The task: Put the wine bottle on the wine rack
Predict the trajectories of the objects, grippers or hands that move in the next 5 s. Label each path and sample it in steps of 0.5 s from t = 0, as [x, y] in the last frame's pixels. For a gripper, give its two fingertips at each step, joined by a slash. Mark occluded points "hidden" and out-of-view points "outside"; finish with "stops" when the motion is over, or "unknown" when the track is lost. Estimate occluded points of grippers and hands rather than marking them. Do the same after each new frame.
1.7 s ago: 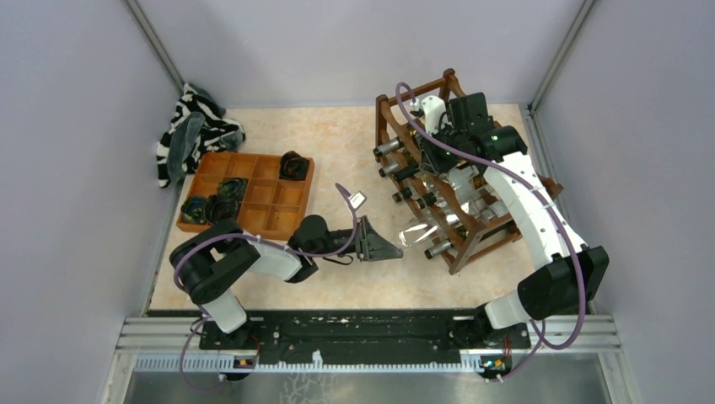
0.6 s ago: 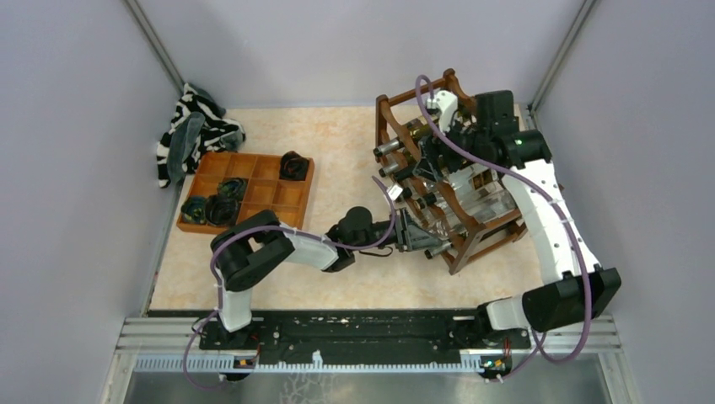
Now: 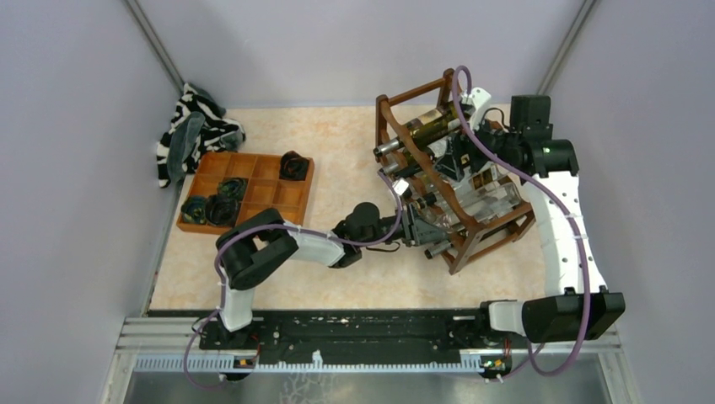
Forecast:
robot's left gripper: [445, 235]/[449, 235] [451, 230]/[455, 230] [456, 225]/[461, 226] [461, 224]/[466, 226] [463, 223]/[469, 227] [461, 222]/[468, 227] [458, 219]/[471, 227] [447, 214]/[463, 223] [416, 215]/[431, 227] [330, 127]/[357, 143] [294, 94]/[322, 116]
robot's right gripper: [434, 166]/[451, 149] [437, 166]/[454, 150] [440, 165]/[458, 149] [440, 166]/[458, 151] [440, 168]/[457, 152] [440, 169]/[458, 153] [441, 168]/[458, 153] [440, 169]/[458, 154] [444, 169]/[462, 153] [465, 136]/[501, 116] [492, 87]/[544, 65]

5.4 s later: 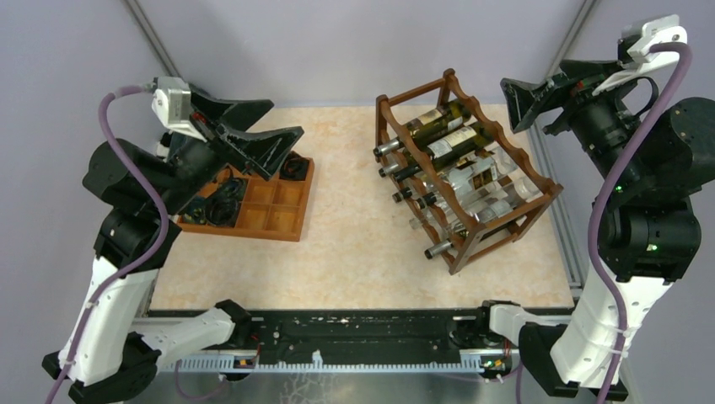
robot's left gripper: [272, 102]/[300, 126] [270, 106]/[297, 129] [269, 109]/[297, 131] [267, 111]/[296, 133] [266, 111]/[296, 133] [266, 111]/[296, 133] [267, 112]/[298, 133] stops

